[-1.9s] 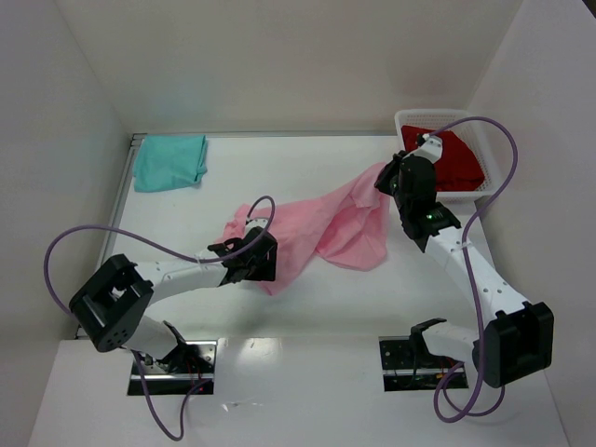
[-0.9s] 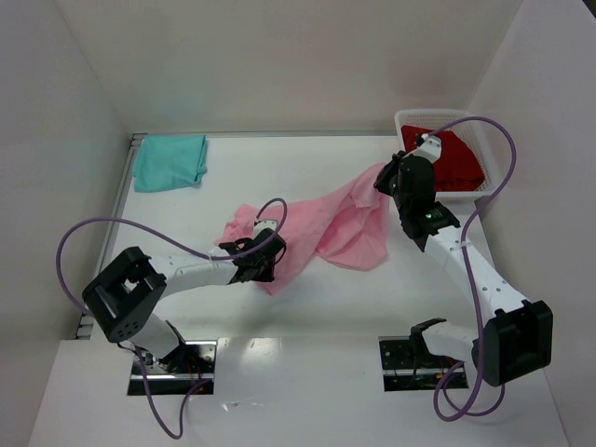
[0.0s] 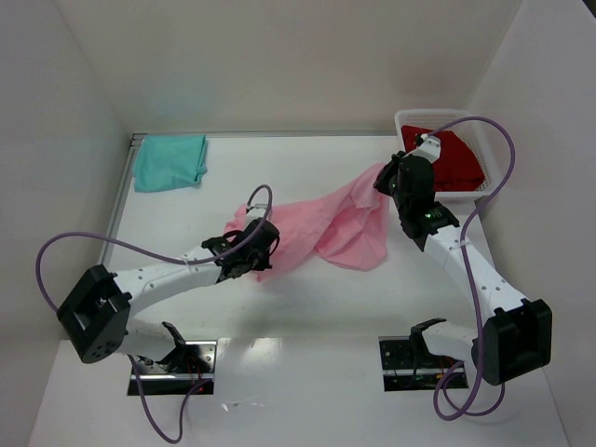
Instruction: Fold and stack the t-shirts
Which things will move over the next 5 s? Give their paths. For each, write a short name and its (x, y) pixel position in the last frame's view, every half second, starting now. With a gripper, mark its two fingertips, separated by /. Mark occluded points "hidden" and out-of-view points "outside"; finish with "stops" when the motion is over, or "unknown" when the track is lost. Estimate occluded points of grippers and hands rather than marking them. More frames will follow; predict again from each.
pink t-shirt: (318, 225) (316, 228) (315, 228) (318, 212) (290, 170) (283, 154) (292, 164) (282, 197) (273, 225) (268, 233) (264, 237)
robot's left gripper: (264, 258)/(264, 258) (261, 255)/(264, 255) (263, 269)/(263, 269) (245, 206)/(245, 206) (173, 151)/(173, 151) (146, 123)/(146, 123) (134, 97)/(134, 97) (150, 115)/(150, 115) (176, 152)/(176, 152) (186, 166)/(186, 166) (189, 167)/(189, 167)
robot's right gripper: (380, 169)/(380, 169) (380, 169)/(380, 169) (380, 169)/(380, 169) (378, 160)/(378, 160) (394, 113)/(394, 113) (392, 95)/(392, 95) (414, 102)/(414, 102) (380, 154)/(380, 154) (368, 185)/(368, 185) (312, 216)/(312, 216) (310, 234)/(322, 235)

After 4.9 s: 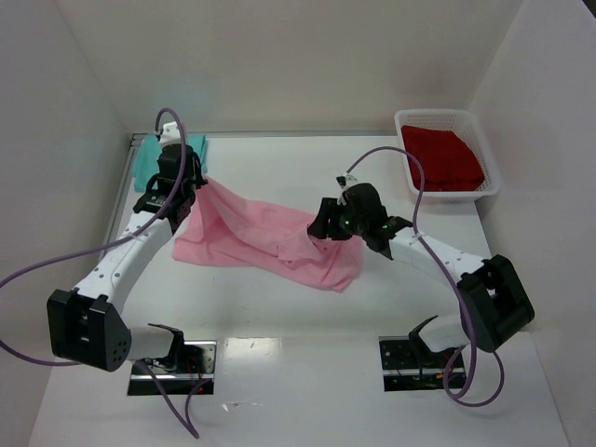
pink t-shirt: (264, 237) (264, 237) (264, 237) (264, 237) (264, 238) (264, 238) (264, 239) (264, 239) (264, 239) (274, 229) (289, 177)
robot's right gripper: (307, 231)/(320, 232) (291, 242)/(303, 242) (307, 227)/(324, 228) (311, 242)/(326, 242) (306, 249)/(320, 250) (303, 244)/(316, 244) (302, 241)/(312, 241) (301, 242)/(312, 242) (301, 243)/(308, 244) (307, 240)/(307, 240) (371, 131)/(371, 131)

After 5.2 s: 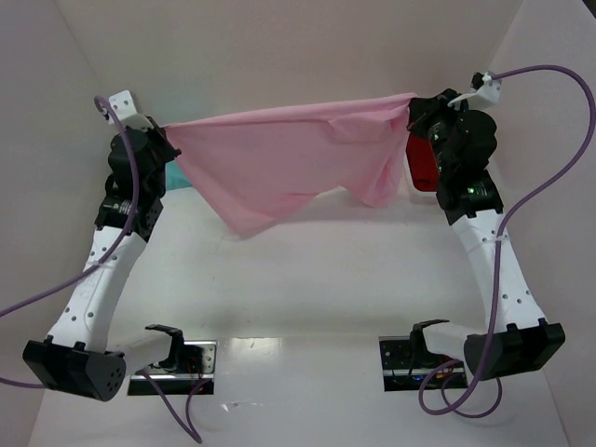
pink t-shirt: (294, 156) (289, 165) (283, 174) (279, 175) (287, 156) (287, 181) (290, 226) (300, 240) (300, 237) (299, 239) (296, 245)
robot's left gripper: (161, 129)/(161, 129) (142, 102)/(142, 102) (130, 96)/(130, 96) (129, 100)/(129, 100) (142, 121)/(142, 121) (122, 132)/(122, 132) (120, 148)/(120, 148) (182, 186)/(182, 186) (192, 189)/(192, 189) stops
robot's right gripper: (414, 98)/(414, 98) (419, 106)/(419, 106) (439, 109)/(439, 109) (418, 122)/(418, 122) (423, 121)/(423, 121) (436, 132)/(436, 132) (444, 150)/(444, 150) (394, 196)/(394, 196) (392, 190)/(392, 190) (392, 187)/(392, 187) (396, 194)/(398, 196)

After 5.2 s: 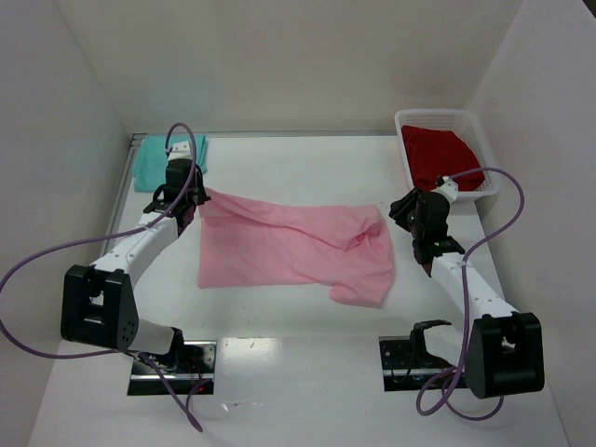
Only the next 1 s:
robot's right gripper: (394, 204)/(401, 209) (357, 218)/(365, 222) (358, 225)/(367, 230)

